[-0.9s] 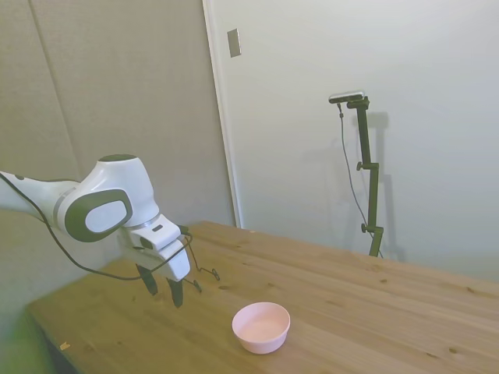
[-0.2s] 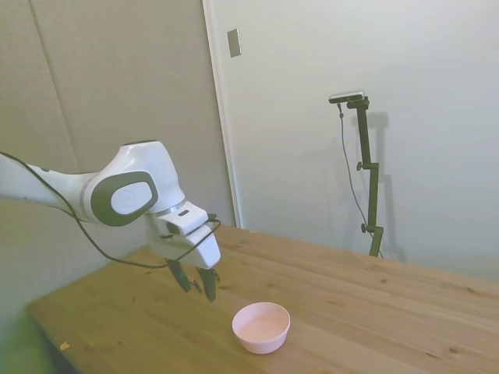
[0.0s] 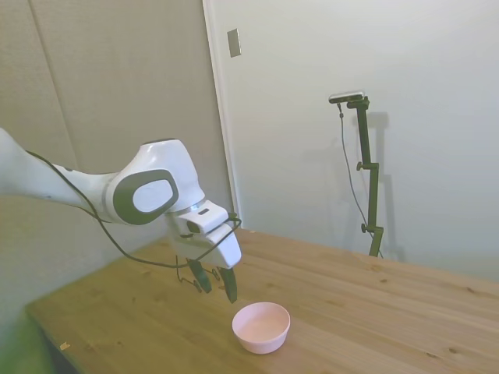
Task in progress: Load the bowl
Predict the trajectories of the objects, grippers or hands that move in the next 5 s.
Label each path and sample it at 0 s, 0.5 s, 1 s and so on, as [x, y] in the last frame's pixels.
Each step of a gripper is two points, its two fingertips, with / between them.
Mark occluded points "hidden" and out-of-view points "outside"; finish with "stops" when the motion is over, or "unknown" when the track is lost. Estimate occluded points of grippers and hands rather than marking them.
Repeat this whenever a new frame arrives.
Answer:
pink bowl: [261, 328] [261, 328] [261, 328] [261, 328] [258, 322] [244, 291] [229, 259] [214, 245] [200, 242] [197, 249] [195, 255]
robot gripper: [208, 293]/[232, 303] [235, 309]/[258, 321] [238, 325]/[259, 335] [240, 326]/[255, 334] [240, 321]/[249, 327] [225, 287]/[232, 292] [210, 254]/[215, 258] [196, 238]/[199, 241] [182, 234]/[185, 236] [181, 238]/[184, 240] [179, 242]/[182, 245]

